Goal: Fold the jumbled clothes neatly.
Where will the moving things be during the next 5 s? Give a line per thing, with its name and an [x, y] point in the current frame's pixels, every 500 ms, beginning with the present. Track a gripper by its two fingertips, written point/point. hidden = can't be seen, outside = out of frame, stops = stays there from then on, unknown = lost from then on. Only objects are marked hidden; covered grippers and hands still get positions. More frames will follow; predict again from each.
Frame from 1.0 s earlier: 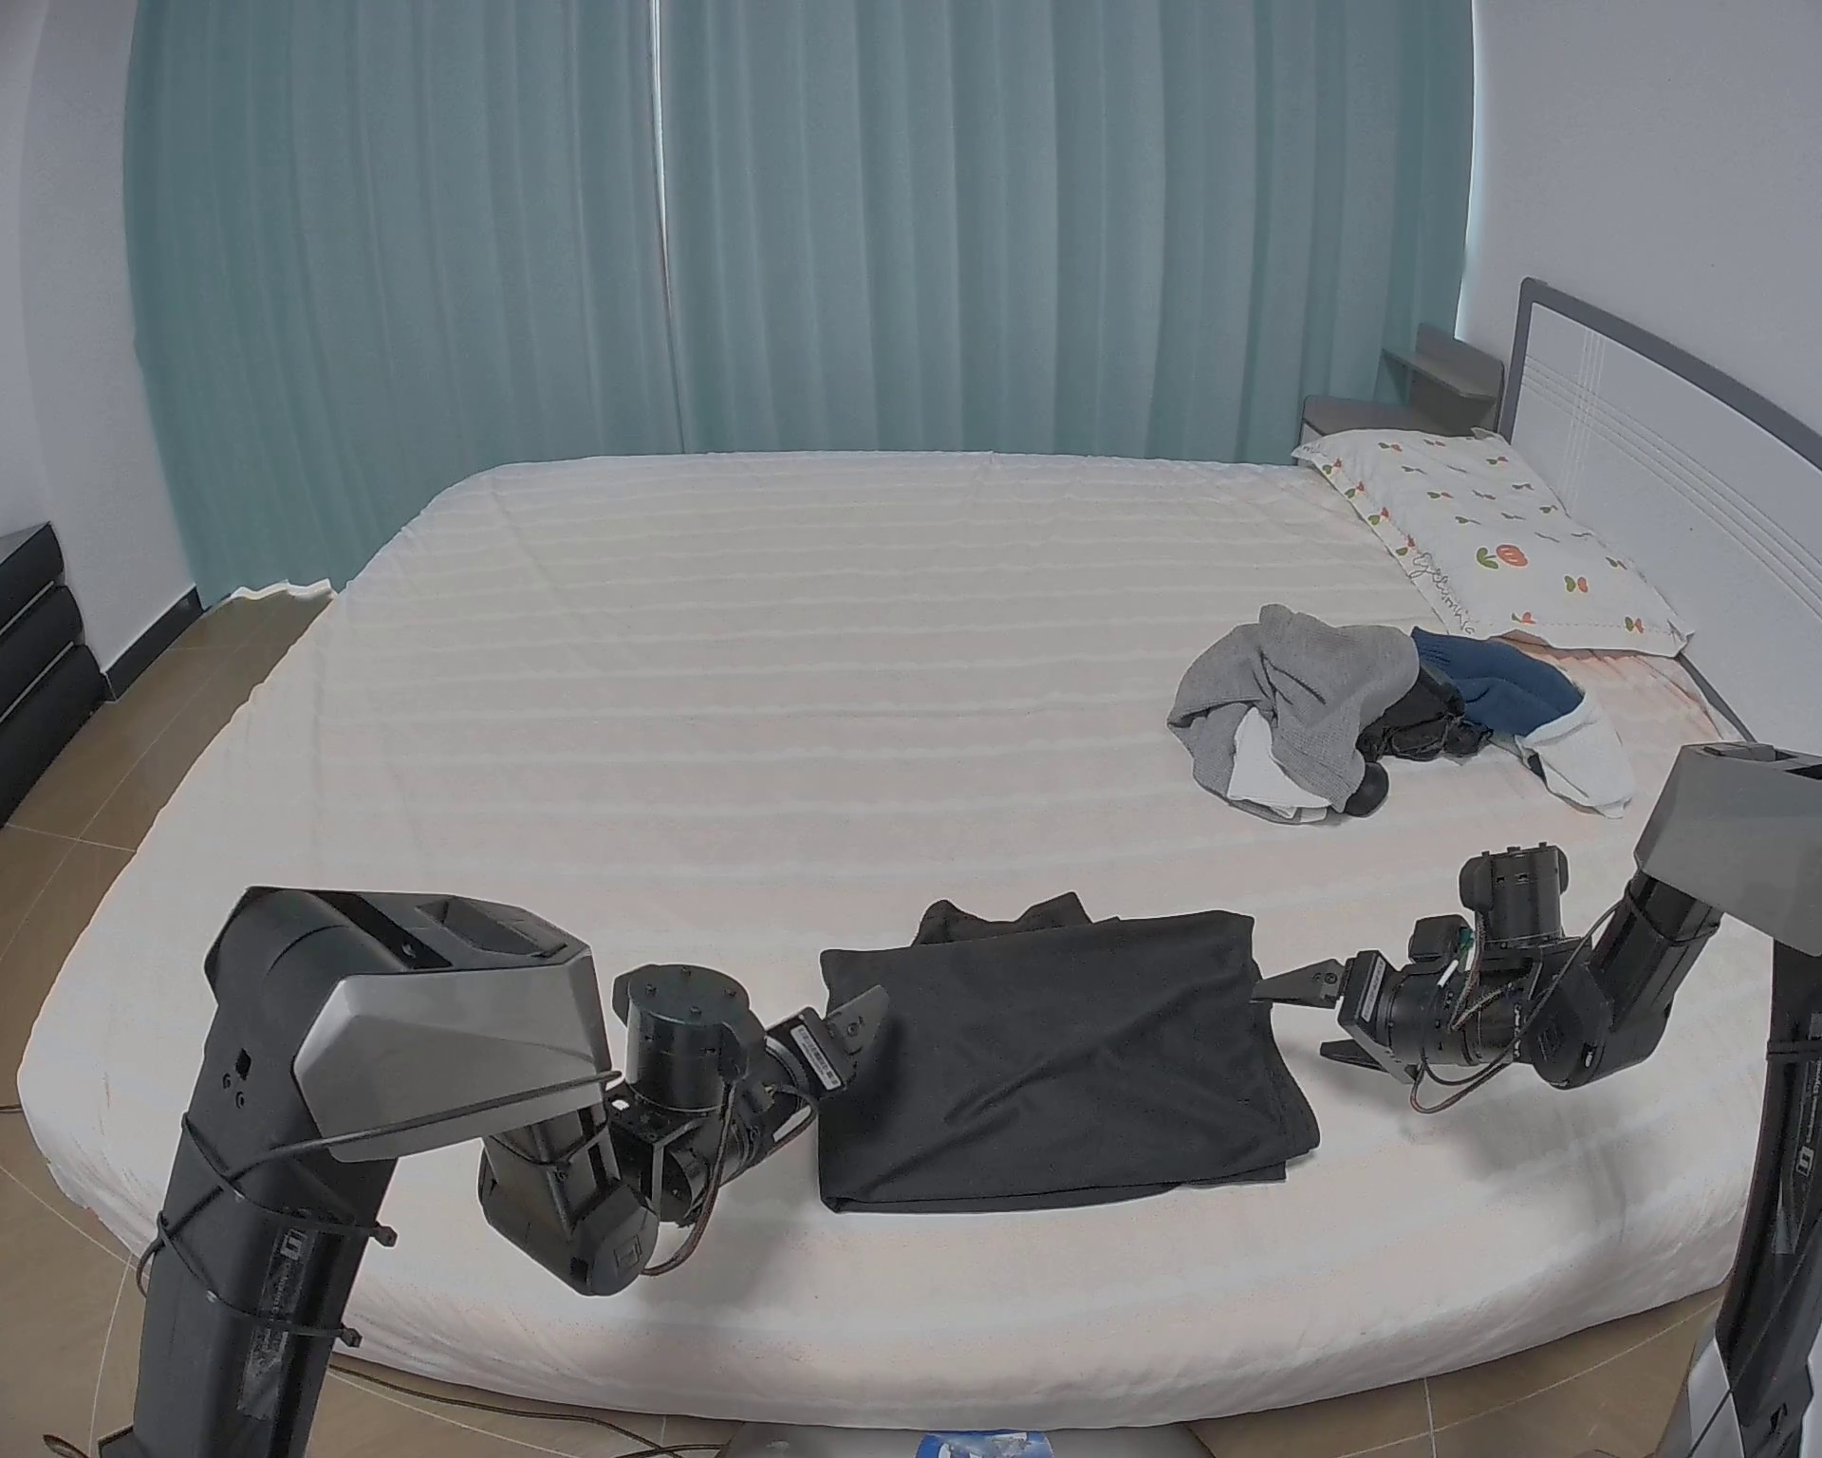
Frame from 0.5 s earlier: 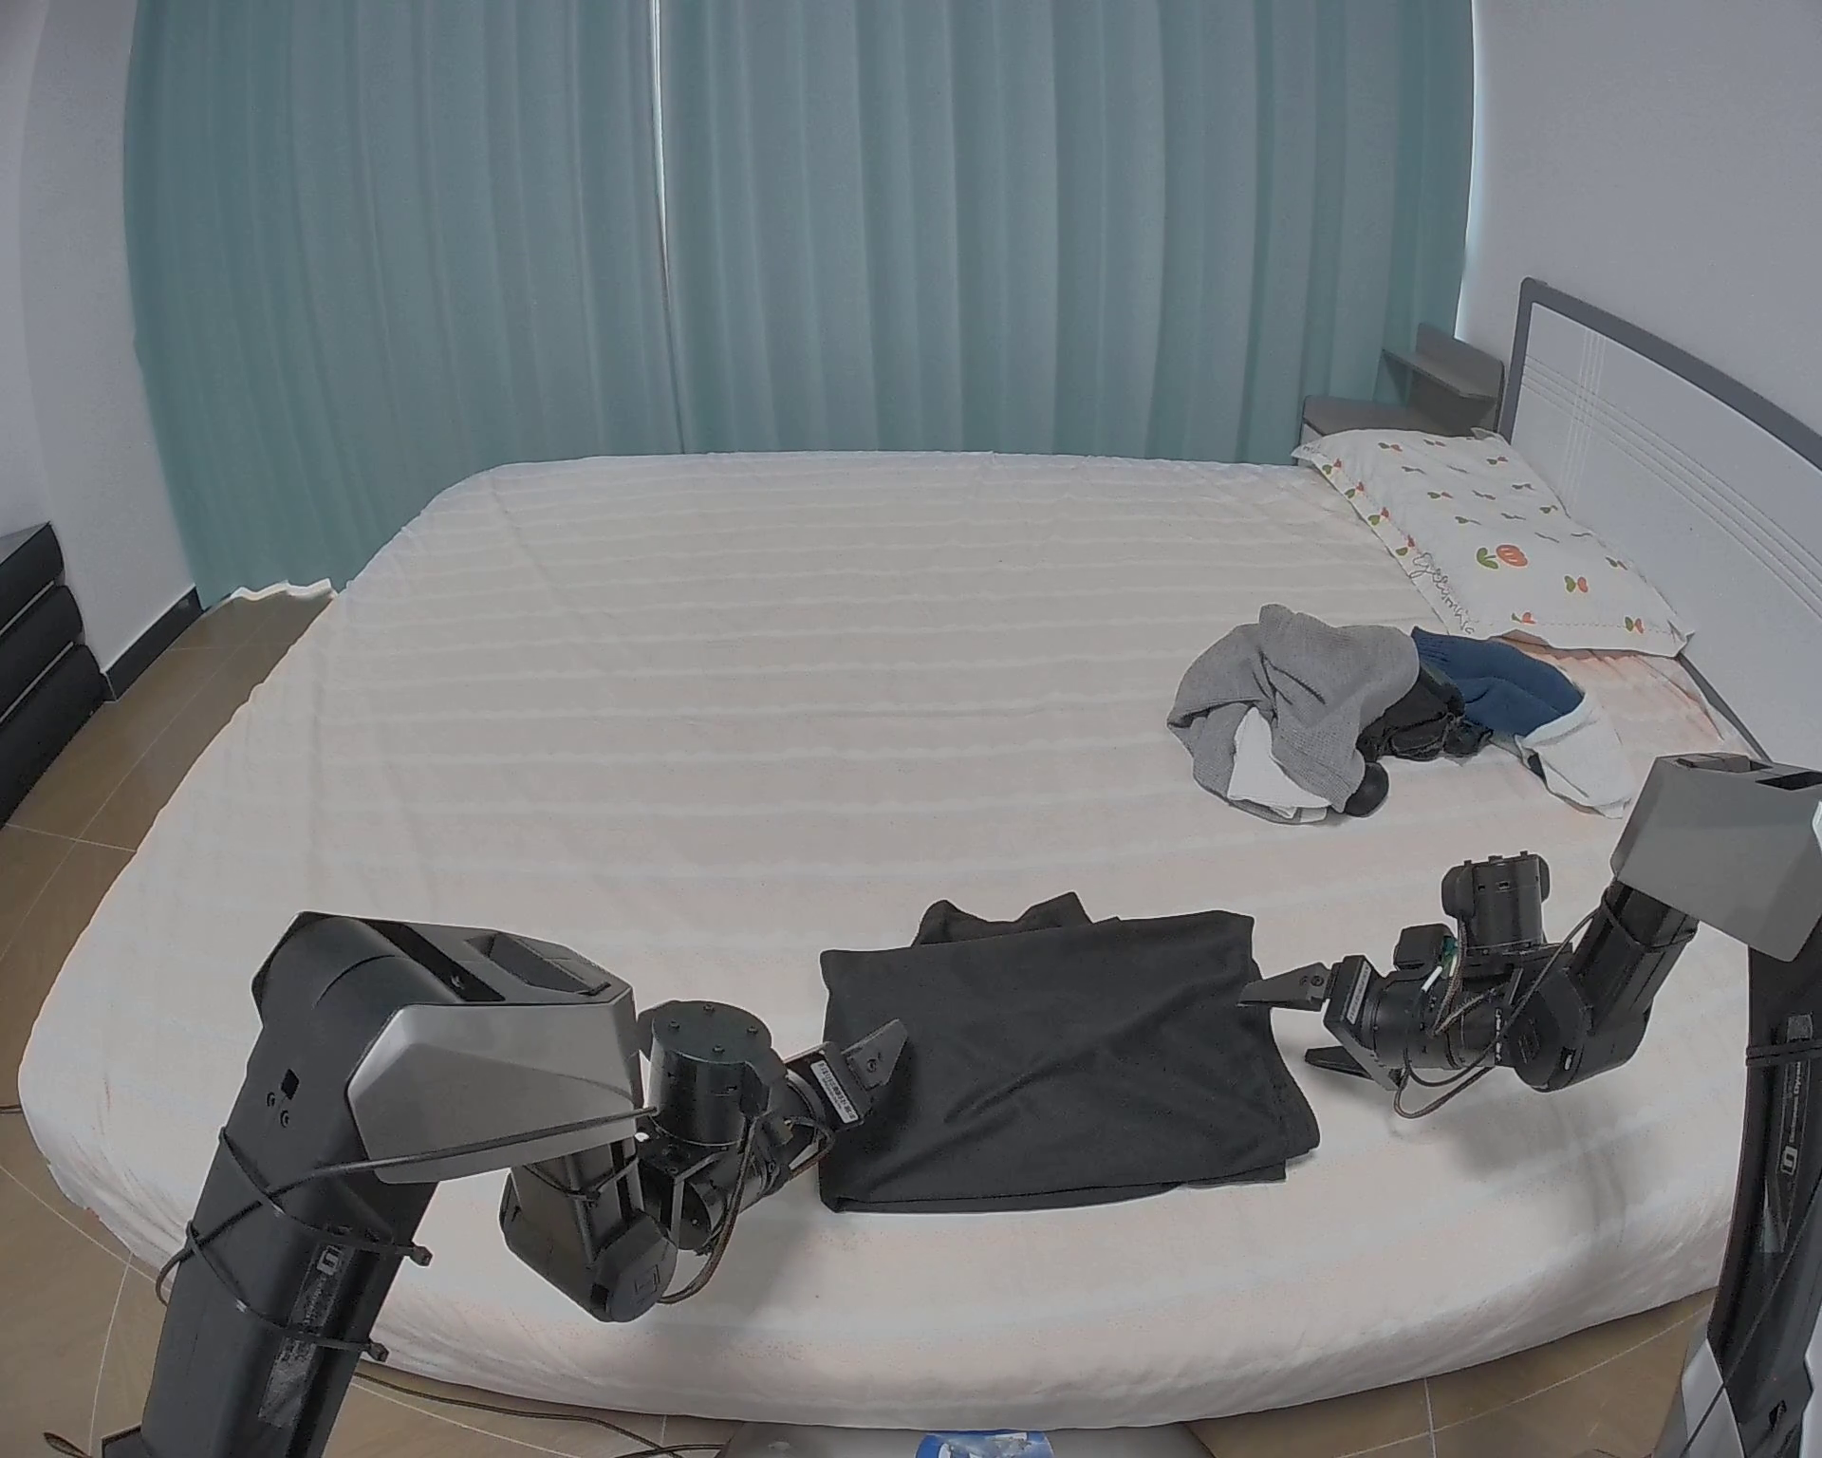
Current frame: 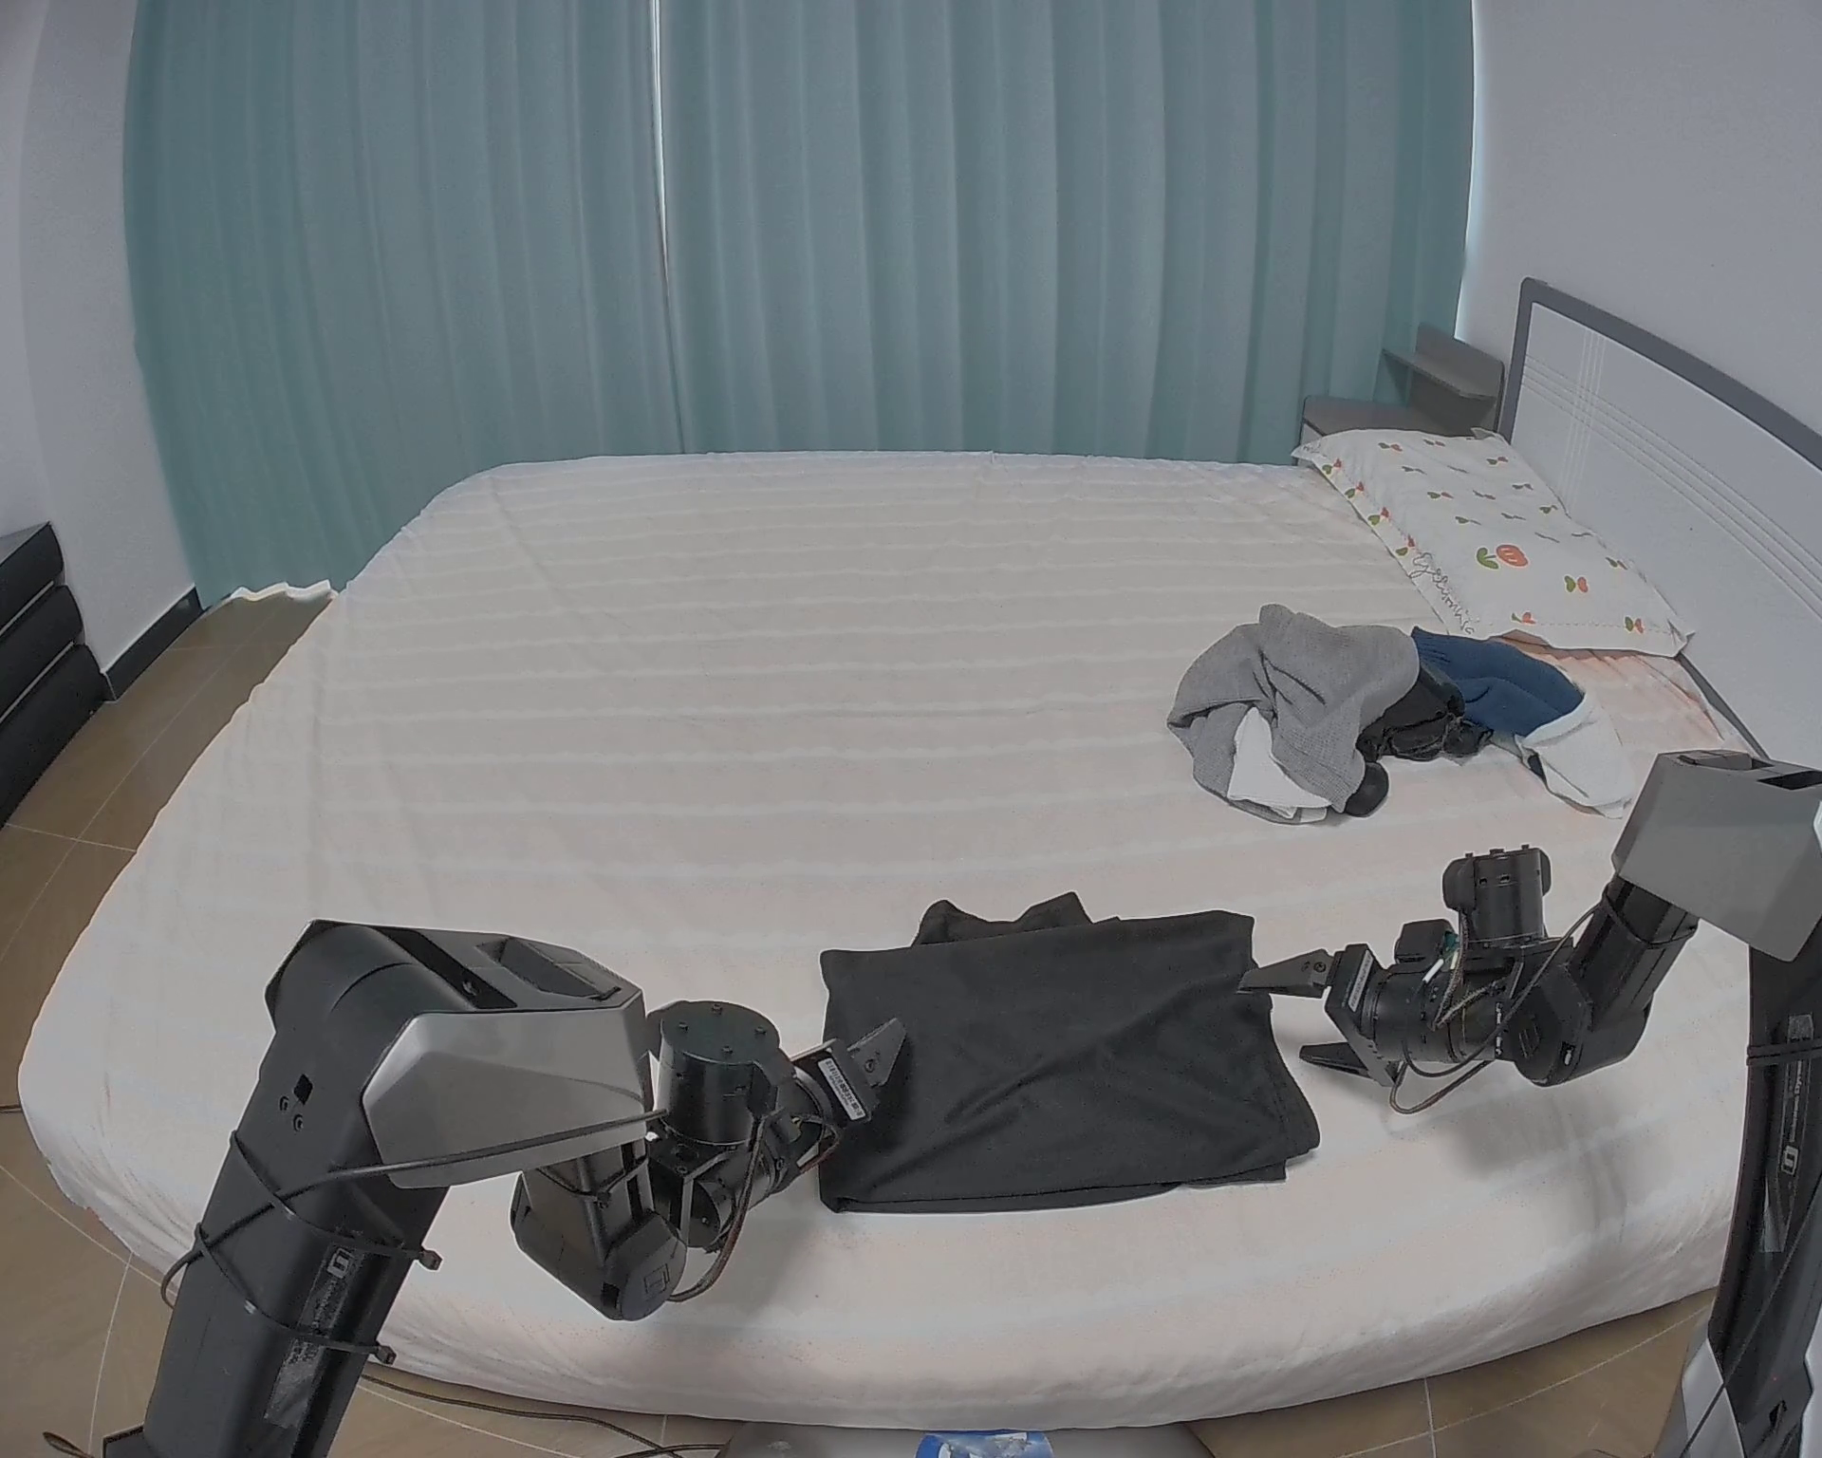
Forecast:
black folded shirt: [1059, 1062] [1048, 1062] [994, 1068] [947, 1075] [925, 1080] [904, 1087] [895, 1098] [895, 1109] [904, 1121] [910, 1137] [905, 1151]
robot's left gripper: [803, 1067]/[894, 1029] [823, 1063]/[830, 1060] [775, 1062]/[782, 1059] [700, 1076]/[706, 1072] [676, 1095]/[682, 1091] [650, 1088]/[655, 1084] [642, 1089]/[647, 1085] [642, 1098]/[648, 1093] [647, 1107]/[653, 1103] [662, 1124]/[668, 1120] [621, 1164]/[723, 1098]

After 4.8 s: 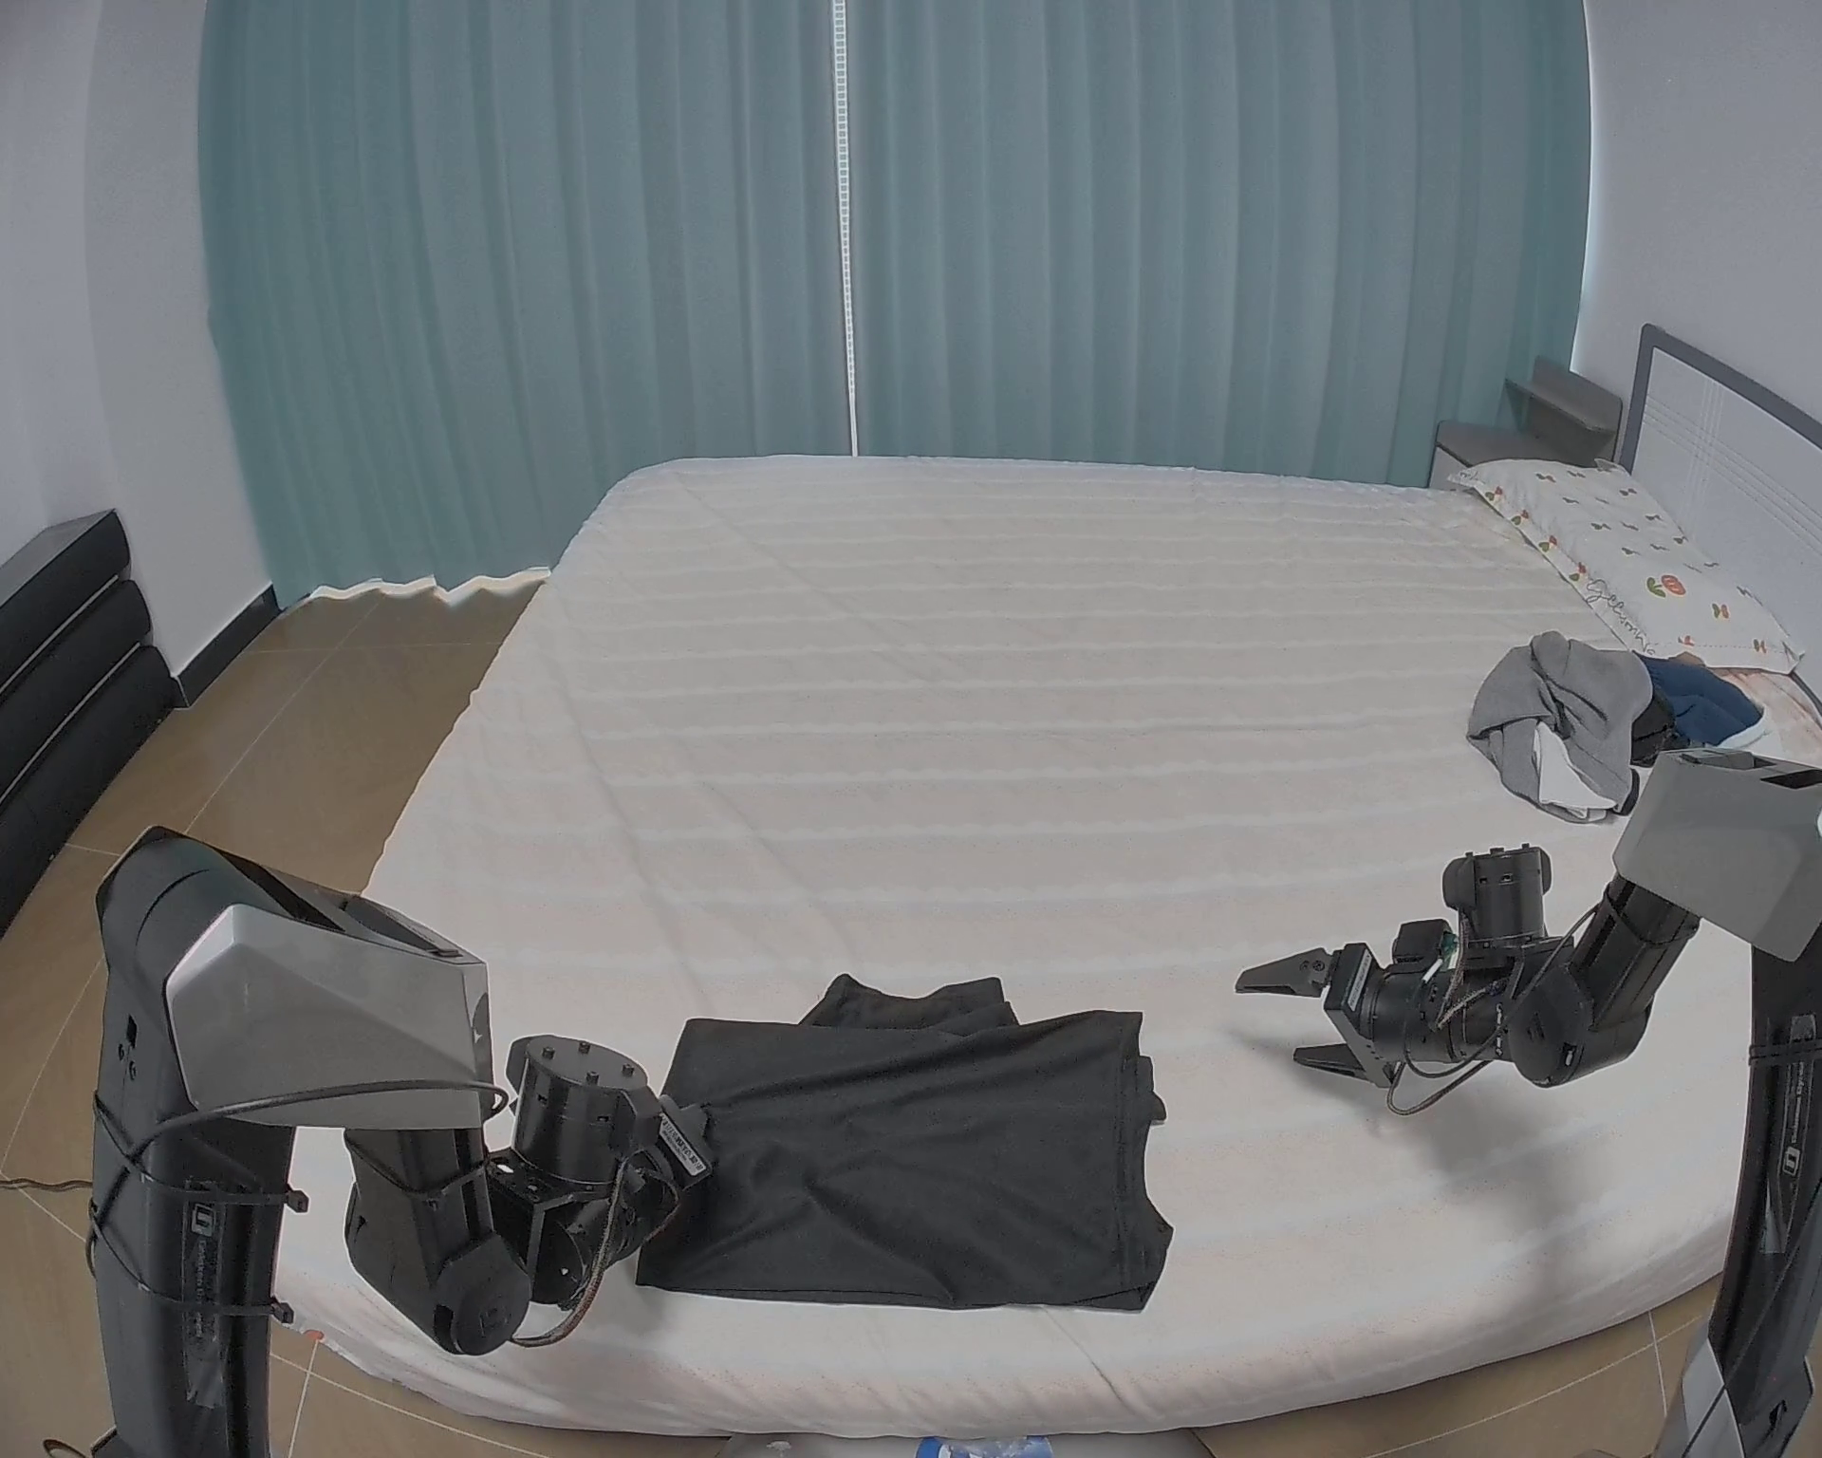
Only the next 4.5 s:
robot's left gripper: [646, 1148]/[694, 1117] [596, 1114]/[698, 1042] [451, 974]/[564, 903] [195, 919]/[317, 858] outside/[106, 980] outside/[45, 1166] [56, 1196]/[174, 1248] [87, 1213]/[218, 1286] [88, 1214]/[217, 1285] unknown
robot's right gripper: [1248, 969]/[1303, 1040] [1254, 955]/[1315, 1024] [1348, 863]/[1422, 930] [1553, 864]/[1629, 896] [1700, 1095]/[1780, 1048] [1723, 1221]/outside [1712, 1225]/[1808, 1163] stops

